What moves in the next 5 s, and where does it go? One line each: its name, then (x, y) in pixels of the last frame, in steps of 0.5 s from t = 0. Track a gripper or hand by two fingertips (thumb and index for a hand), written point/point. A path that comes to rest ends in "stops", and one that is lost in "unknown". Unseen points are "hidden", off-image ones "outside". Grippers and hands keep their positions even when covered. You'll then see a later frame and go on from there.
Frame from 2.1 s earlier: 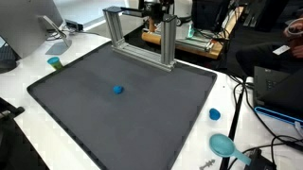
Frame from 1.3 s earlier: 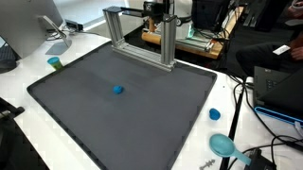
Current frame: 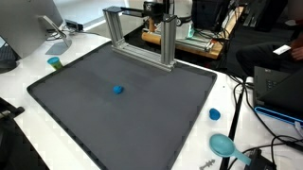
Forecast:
hand on the left: outside (294, 17)/(289, 21) (291, 17)/(285, 22) (295, 12)/(289, 15) (292, 15)/(285, 20) (288, 17)/(281, 22) (287, 17)/(280, 22) (291, 17)/(284, 22) (296, 16)/(291, 20) (300, 15)/(295, 19) (299, 16)/(293, 21)
gripper: outside outside/(158, 0) (144, 1)/(160, 5) (144, 2)/(160, 5) outside outside/(158, 2) (140, 4)/(155, 7) (141, 6)/(156, 10) (141, 7)/(156, 10) (142, 4)/(157, 8) (140, 2)/(155, 7)

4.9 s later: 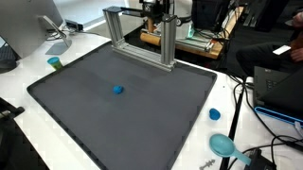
hand on the left: (299, 17)/(294, 21) (298, 16)/(293, 20) (298, 15)/(293, 19) (298, 15)/(293, 19) (297, 16)/(291, 21) (295, 18)/(290, 23) (295, 19)/(289, 24) (296, 20)/(290, 25) (294, 19)/(287, 24) (292, 19)/(285, 24) (291, 18)/(284, 24)
gripper: (141, 2)/(156, 7) (139, 2)/(154, 9) (140, 2)/(155, 9) outside/(156, 7) outside/(157, 6) (139, 2)/(156, 8) (142, 5)/(159, 9) (144, 6)/(160, 10) stops

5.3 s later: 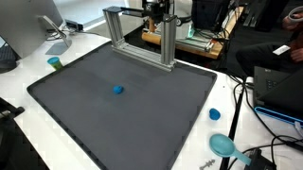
hand on the left: (291, 17)/(285, 23) (293, 16)/(287, 21) (297, 16)/(292, 20) (300, 17)/(295, 21) (300, 19)/(295, 23) (299, 20)/(295, 24) (299, 21)/(294, 26) (298, 21)/(293, 26) (296, 20)/(291, 25) (294, 19)/(289, 24) (293, 18)/(288, 22)

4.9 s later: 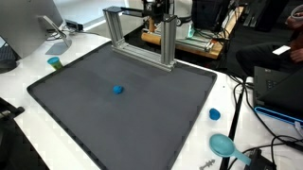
wooden roller with handle: (151, 34) (151, 34) (151, 34) (149, 34) (140, 35) (132, 36) (132, 39) (122, 46) (110, 59) (110, 65) (110, 70)
hand on the left: (293, 18)/(287, 23) (294, 18)/(288, 22) (294, 18)/(288, 22) (290, 18)/(284, 23) (279, 19)/(272, 24) (268, 19)/(261, 25) (287, 27)/(281, 31) (263, 36)/(257, 40) (257, 41)/(252, 45) (276, 30)/(271, 34) (294, 19)/(291, 22)
gripper: (145, 10)/(155, 12) (144, 9)/(159, 11) (147, 11)/(156, 11) (147, 11)/(155, 11) (145, 9)/(153, 10) (129, 6)/(137, 8) (130, 9)/(138, 12) (117, 10)/(127, 12) (96, 33)/(106, 35) (96, 42)/(105, 45) (100, 46)/(108, 49)

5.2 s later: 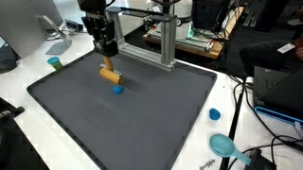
wooden roller with handle: (110, 72) (111, 69) (115, 73) (116, 77) (117, 80) (116, 81) (118, 81) (119, 78) (115, 75) (117, 78) (117, 81)
hand on the left: (301, 14)/(298, 17) outside outside outside (301, 20)/(297, 23) (299, 23)/(295, 28) (297, 23)/(292, 29) (296, 21)/(291, 26) outside (301, 18)/(297, 22) (299, 20)/(294, 25)
gripper: (101, 48)/(108, 50) (103, 45)/(111, 47) (108, 51)/(115, 54) (111, 54)/(119, 57) (112, 59)/(119, 62) (110, 60)/(117, 63) (114, 61)/(121, 65) (113, 61)/(120, 65) (105, 50)/(112, 53) (109, 56)/(115, 59) (109, 61)/(115, 64)

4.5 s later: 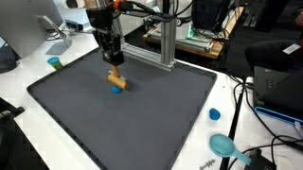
wooden roller with handle: (117, 79) (117, 82) (118, 83) (118, 84) (117, 85) (117, 86) (117, 87) (117, 88) (114, 90) (110, 92) (104, 95)
blue dough ball: (117, 89) (116, 90) (116, 90) (116, 91) (115, 91) (115, 92) (114, 93) (113, 93) (111, 95) (109, 96) (101, 94)
hand on the left: (301, 18)/(297, 22) (299, 20)/(294, 25) (296, 24)/(291, 30) (293, 29)/(287, 34) (291, 32)/(285, 38) (288, 35)/(281, 41) (285, 35)/(278, 40) (289, 34)/(281, 40) (288, 35)/(280, 41) (285, 35)/(278, 40) (288, 27)/(281, 32)
gripper: (109, 57)/(116, 60) (109, 61)/(115, 64) (110, 62)/(116, 65) (110, 63)/(116, 66) (109, 64)/(116, 67) (110, 65)/(116, 68) (109, 66)/(115, 69) (108, 66)/(113, 69) (106, 68)/(112, 72) (104, 70)/(111, 74) (99, 73)/(105, 78)

